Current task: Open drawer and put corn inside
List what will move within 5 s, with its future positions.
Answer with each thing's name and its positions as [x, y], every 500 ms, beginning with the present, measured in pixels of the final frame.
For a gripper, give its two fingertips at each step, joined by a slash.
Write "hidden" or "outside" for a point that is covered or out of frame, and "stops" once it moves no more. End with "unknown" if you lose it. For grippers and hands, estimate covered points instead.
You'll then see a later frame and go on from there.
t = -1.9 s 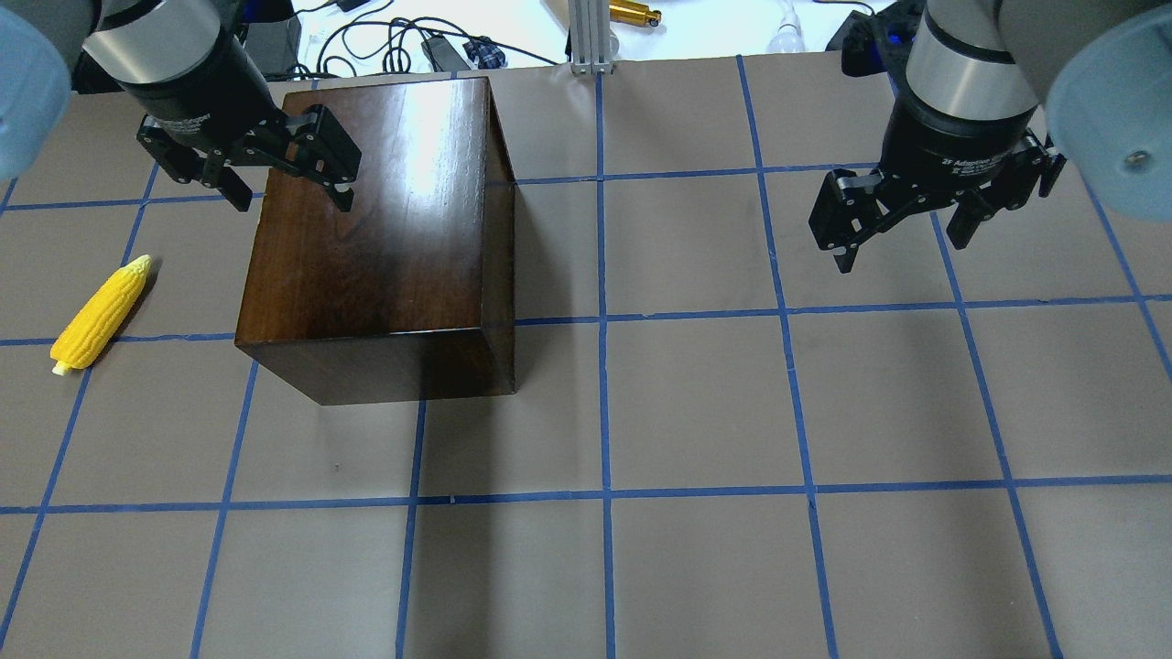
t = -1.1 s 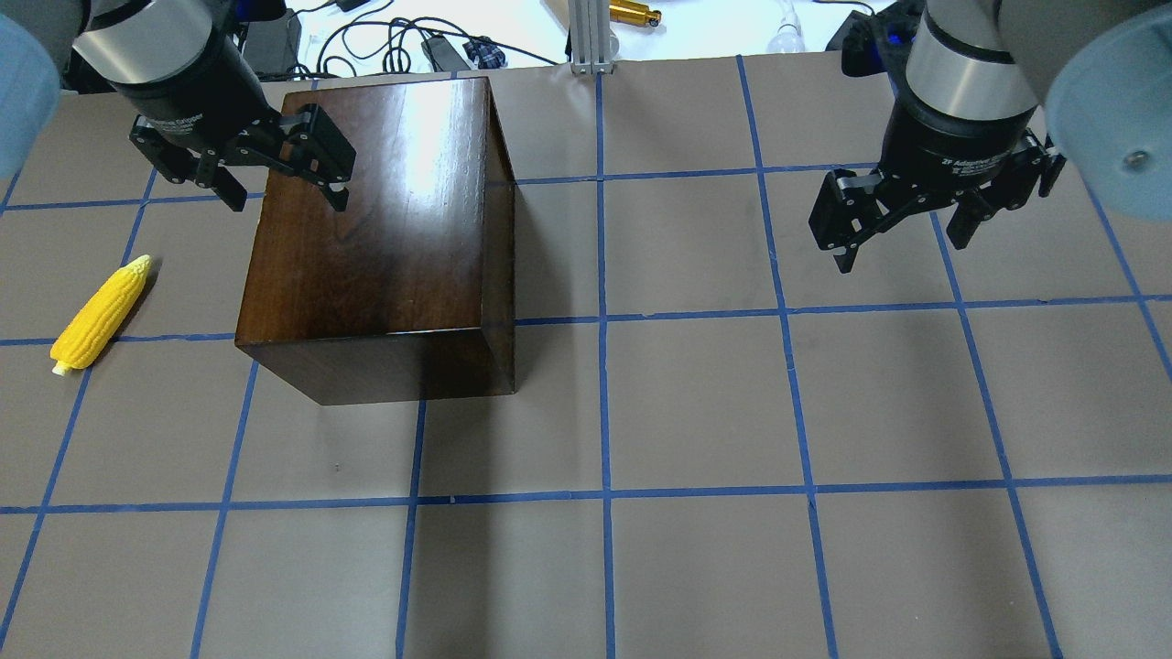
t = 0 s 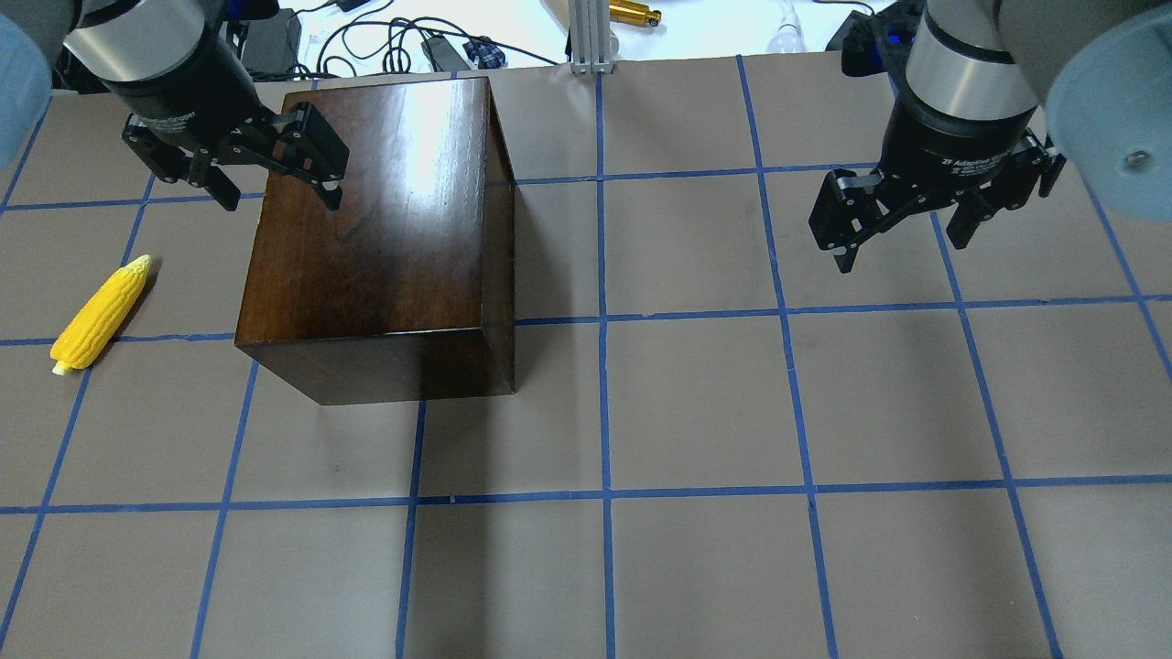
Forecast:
robot's left gripper: [236, 203]/[329, 200] [141, 207]/[232, 196] [51, 229]/[134, 219] [57, 242]/[130, 239] [107, 263]/[171, 259] [179, 249]/[229, 234] [210, 253]/[254, 234] [221, 259]/[265, 240] [225, 264]/[268, 244] [226, 267]/[269, 248] [218, 268]/[261, 251]

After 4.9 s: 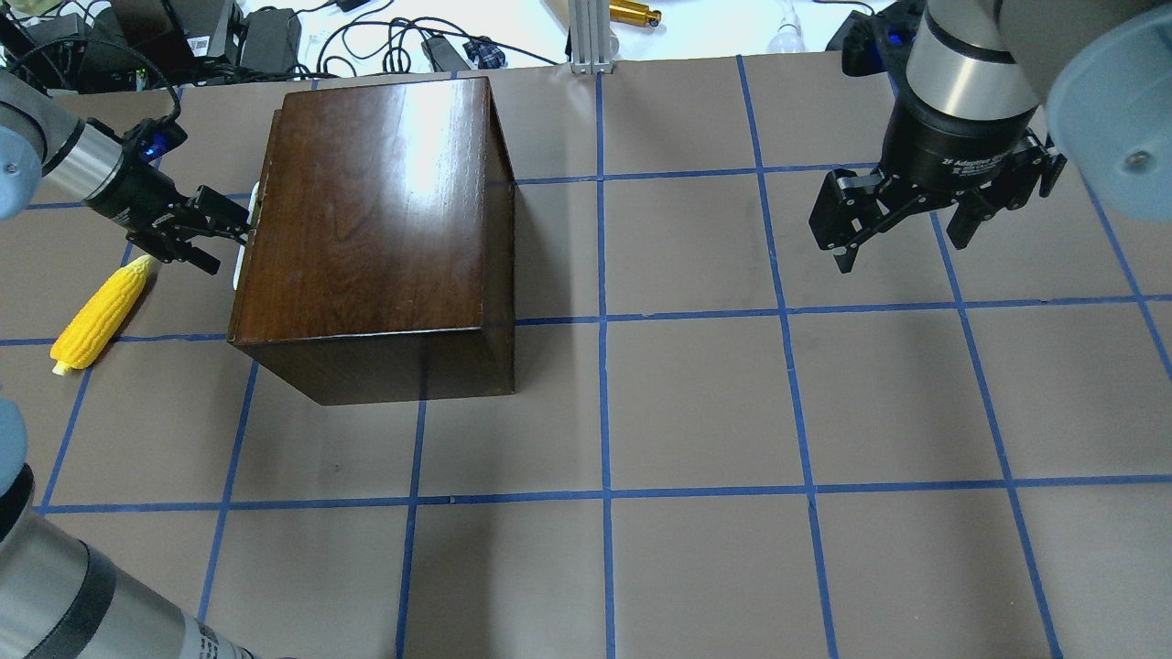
wooden drawer with pale interior: [315, 243] [300, 243] [279, 245] [263, 246] [248, 247] [235, 247] stops
robot's left gripper: [221, 268]/[264, 250] [206, 272]/[250, 254] [181, 277]/[226, 259] [155, 277]/[201, 259] [139, 281]/[184, 263] [130, 281]/[174, 263] [117, 278]/[163, 261] [86, 260]/[137, 244] [28, 257]/[87, 256] [28, 274]/[87, 277] [49, 305]/[107, 307]

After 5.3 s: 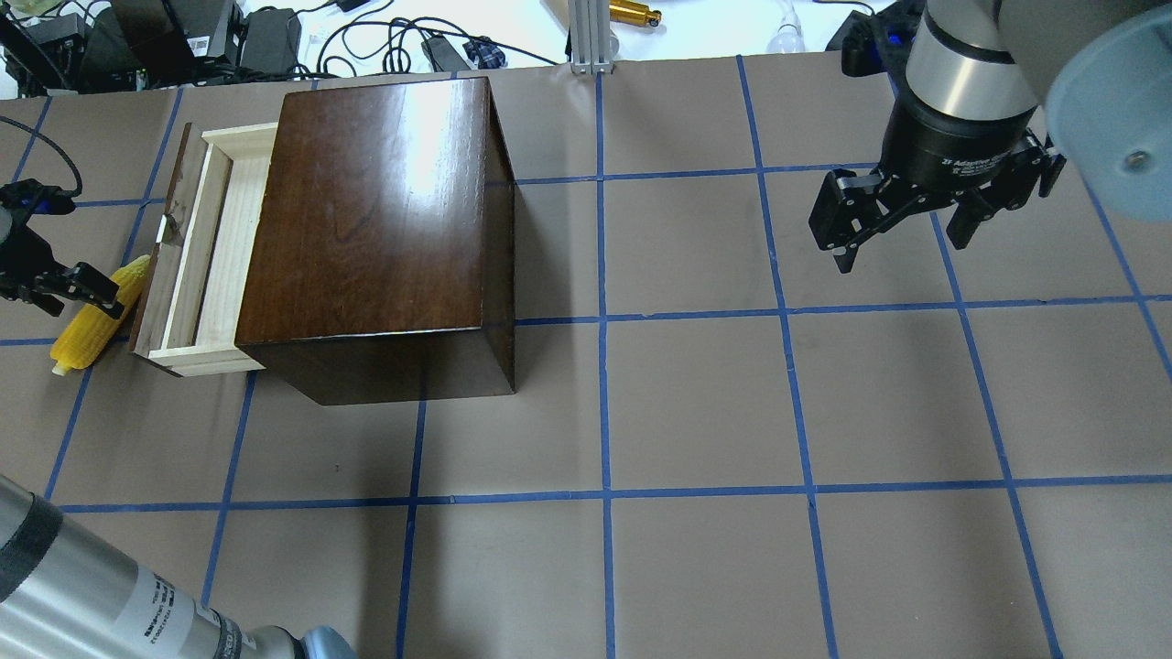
yellow corn cob: [101, 315] [101, 315] [101, 315] [97, 308] [88, 302] [82, 297] [63, 275] [46, 235] [112, 193] [161, 192] [190, 212]
robot's left gripper: [61, 311]/[117, 313] [75, 319]/[129, 321] [81, 327]/[133, 329] [90, 328]/[128, 330] [108, 329]/[111, 329] [107, 329]/[110, 329] [87, 305]/[89, 305] [75, 256]/[77, 256] [143, 220]/[146, 220] [209, 223]/[212, 222] [205, 226]/[231, 223]

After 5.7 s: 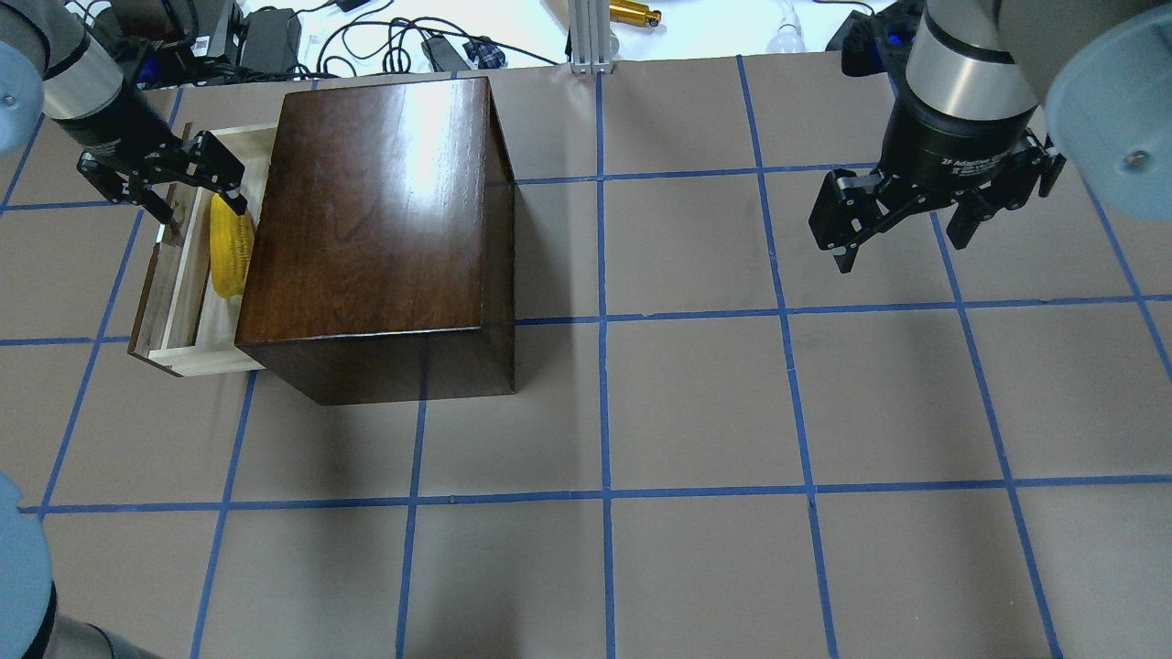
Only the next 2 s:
robot's left gripper: [173, 218]/[241, 209] [178, 200]/[255, 191] [257, 194]/[344, 190] [278, 213]/[370, 211] [274, 237]/[368, 235]

